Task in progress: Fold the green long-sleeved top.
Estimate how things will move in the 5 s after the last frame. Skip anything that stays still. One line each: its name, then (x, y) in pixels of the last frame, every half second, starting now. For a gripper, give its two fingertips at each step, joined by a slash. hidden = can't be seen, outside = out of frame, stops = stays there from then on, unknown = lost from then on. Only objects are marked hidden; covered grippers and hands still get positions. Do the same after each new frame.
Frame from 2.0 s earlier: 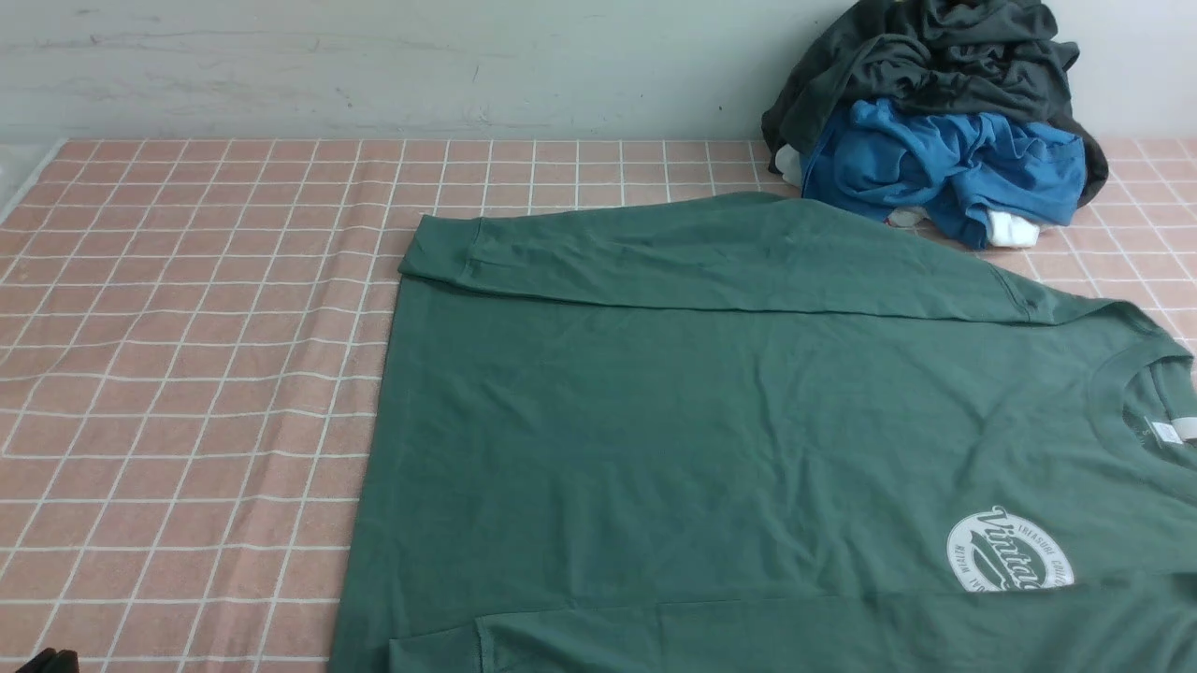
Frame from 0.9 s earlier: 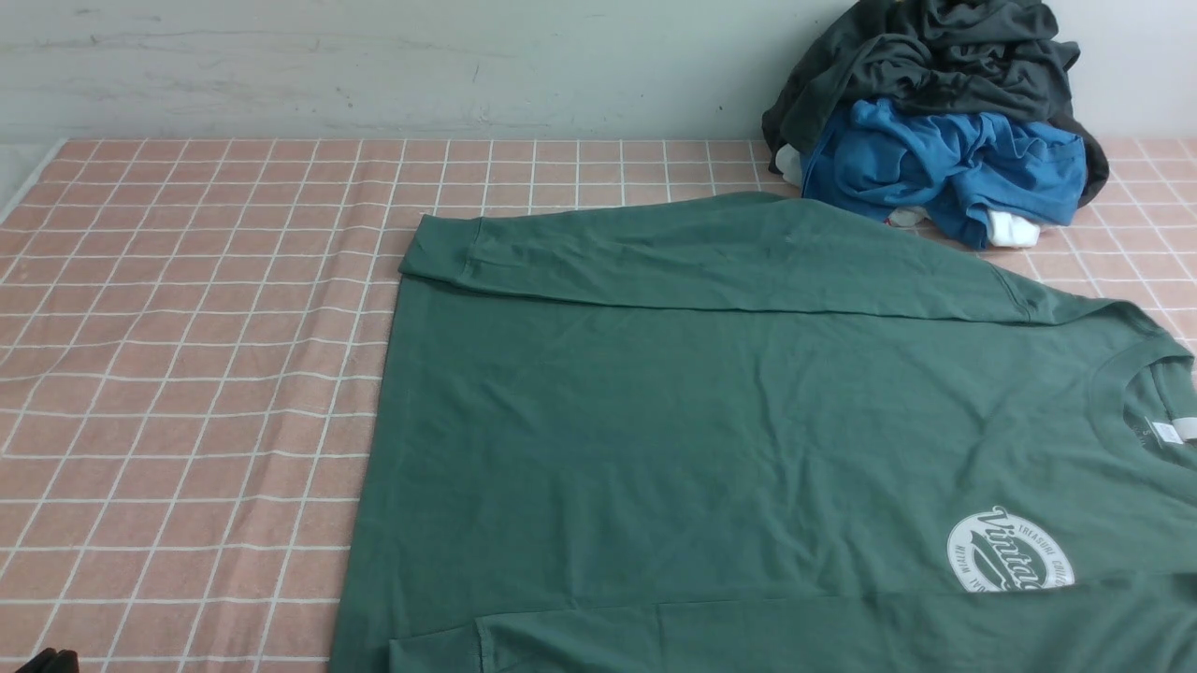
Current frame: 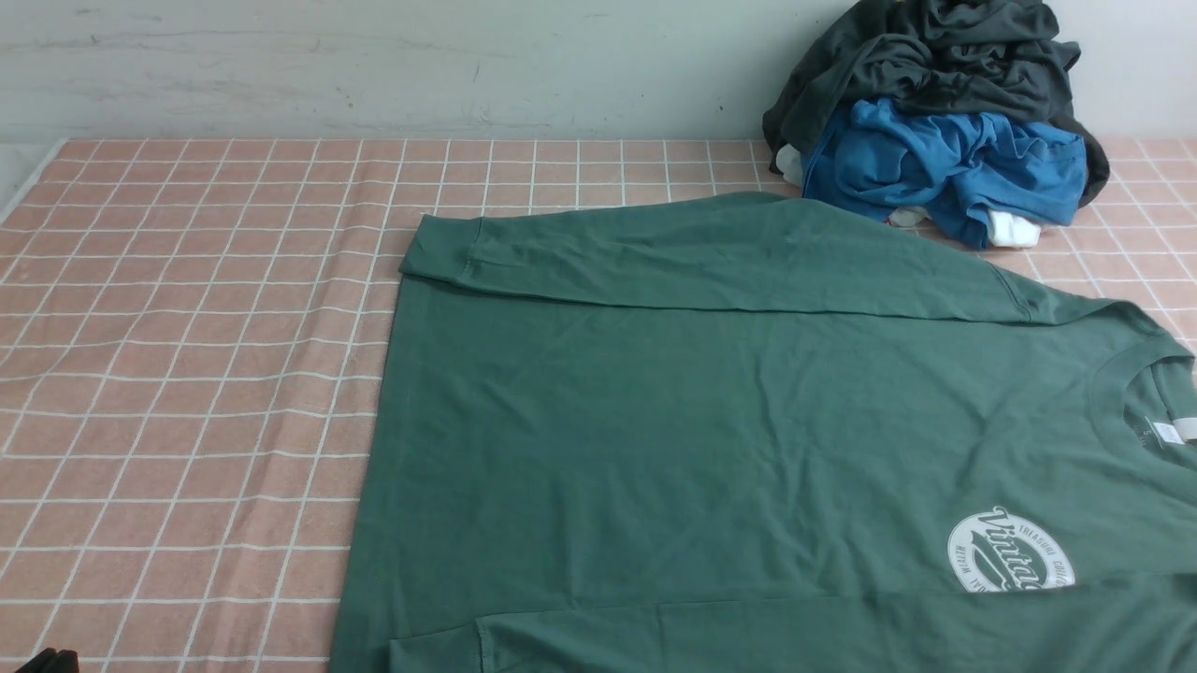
robot's left gripper: outside outside outside (49, 644)/(49, 644) (117, 621)/(117, 621) (148, 620)/(148, 620) (149, 602)/(149, 602) outside (432, 583)/(488, 652) (470, 652)/outside (499, 553)/(502, 558)

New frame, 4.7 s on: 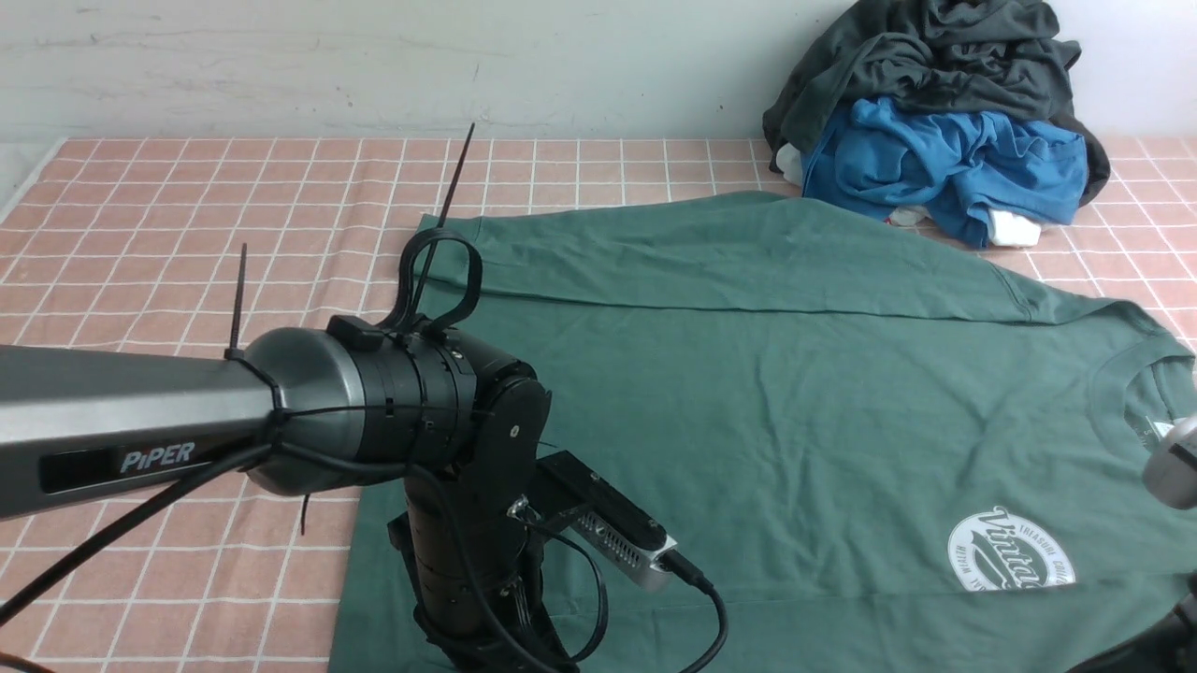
robot's left gripper: outside (515, 401)/(519, 405) (478, 370)/(487, 378) (424, 268)/(487, 301) (381, 251)/(446, 258) (405, 251)/(434, 252) (391, 247)/(443, 249) (408, 261)/(443, 262) (416, 247)/(433, 247) (429, 275)/(432, 275) (410, 311)/(414, 311)
robot's right gripper: outside outside outside (1056, 493)/(1056, 493) (991, 487)/(991, 487) (980, 491)/(980, 491) (979, 491)/(979, 491) (979, 490)/(979, 490) (979, 490)/(979, 490) (979, 489)/(979, 489) (1042, 452)/(1042, 452)

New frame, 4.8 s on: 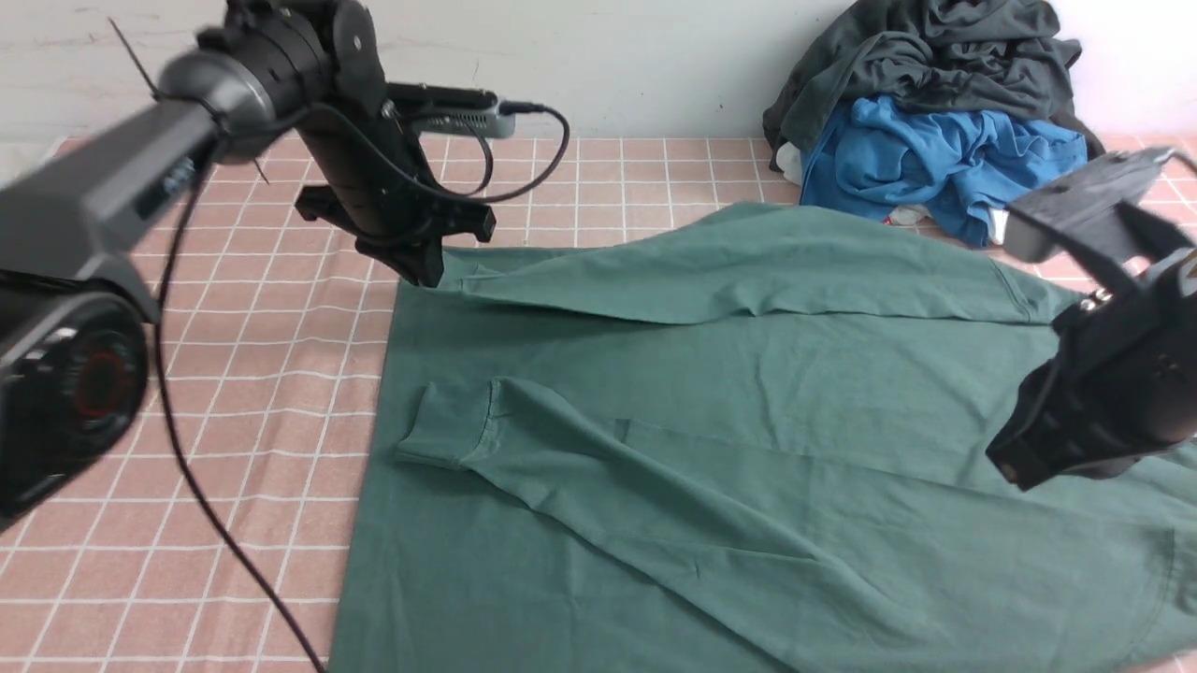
green long-sleeved top: (759, 462) (758, 467) (756, 472) (756, 473) (756, 473) (756, 473) (754, 474) (705, 498) (673, 514) stops
robot's left gripper: (426, 275)/(430, 276) (392, 448)/(397, 449) (373, 580)/(410, 591) outside outside (402, 658)/outside outside outside outside outside outside
robot's right gripper: (1008, 461)/(1008, 461) (1093, 427)/(1093, 427) (1021, 489)/(1021, 489) (1021, 490)/(1021, 490) (1021, 490)/(1021, 490) (1021, 490)/(1021, 490) (1022, 489)/(1022, 489) (1022, 658)/(1027, 632) outside outside outside

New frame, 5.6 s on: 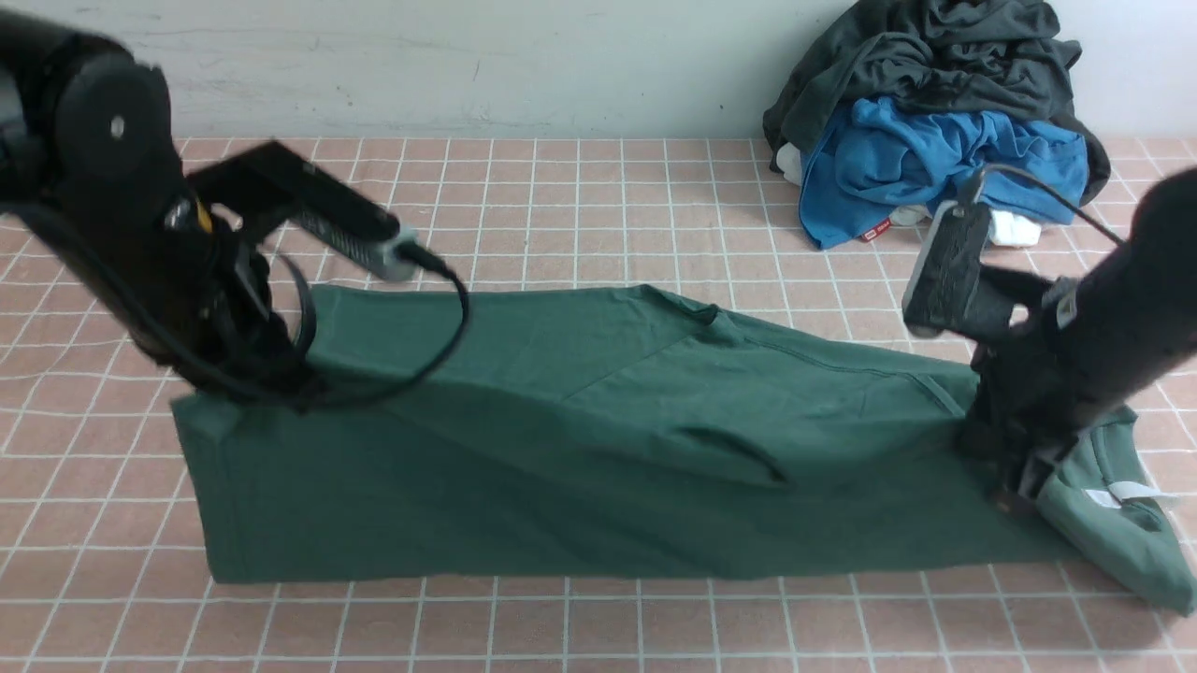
green long-sleeved top: (647, 447) (661, 408) (680, 381) (685, 377) (689, 374) (690, 372) (685, 372) (685, 372) (681, 372) (788, 363) (817, 363)
robot's left gripper: (248, 379)/(251, 381) (314, 250)/(316, 251) (354, 281)/(362, 286) (262, 262)/(322, 284) (430, 313)/(443, 318) (440, 319)/(440, 319) (440, 319)/(440, 319) (458, 320)/(458, 320) (420, 305)/(420, 305) (292, 126)/(292, 126) (259, 62)/(259, 62)
robot's right gripper: (972, 446)/(973, 442) (925, 315)/(926, 313) (901, 313)/(919, 297) (954, 237)/(998, 218) (880, 368)/(914, 357) (1111, 405)/(1148, 399) (1153, 375)/(1192, 381) (1059, 403)/(1135, 421) (1067, 410)/(1080, 409) outside (750, 173)/(755, 170)

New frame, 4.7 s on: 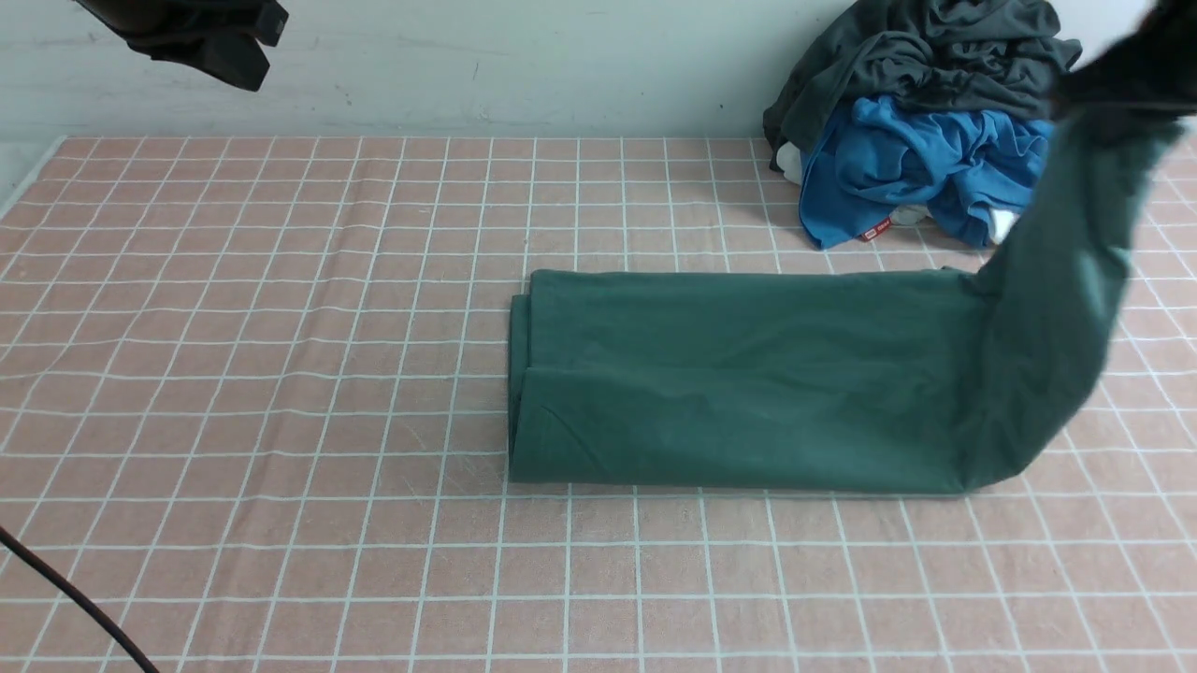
green long-sleeved top: (842, 359) (795, 367) (748, 375) (711, 382) (711, 386) (704, 388) stops
robot's left gripper: (255, 73)/(255, 73) (261, 50)/(261, 50) (265, 20)/(265, 20) outside outside outside outside stops
robot's right gripper: (1092, 132)/(1099, 130) (614, 280)/(619, 277) (534, 239)/(592, 206) (680, 169)/(727, 132) (653, 356)/(678, 346) (574, 365)/(598, 351) (602, 157)/(633, 141) (877, 116)/(892, 106) (1096, 307)/(1096, 306) outside outside

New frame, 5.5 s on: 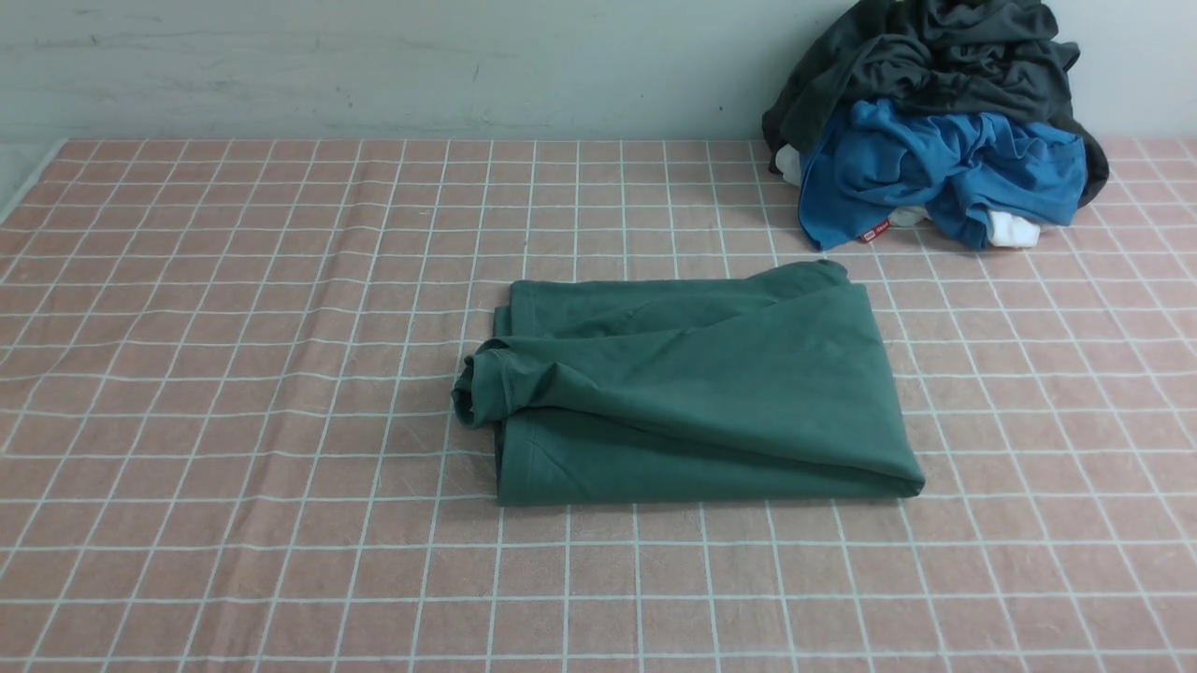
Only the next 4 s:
robot's left gripper: outside outside outside (2, 620)/(2, 620) (6, 670)/(6, 670) stops

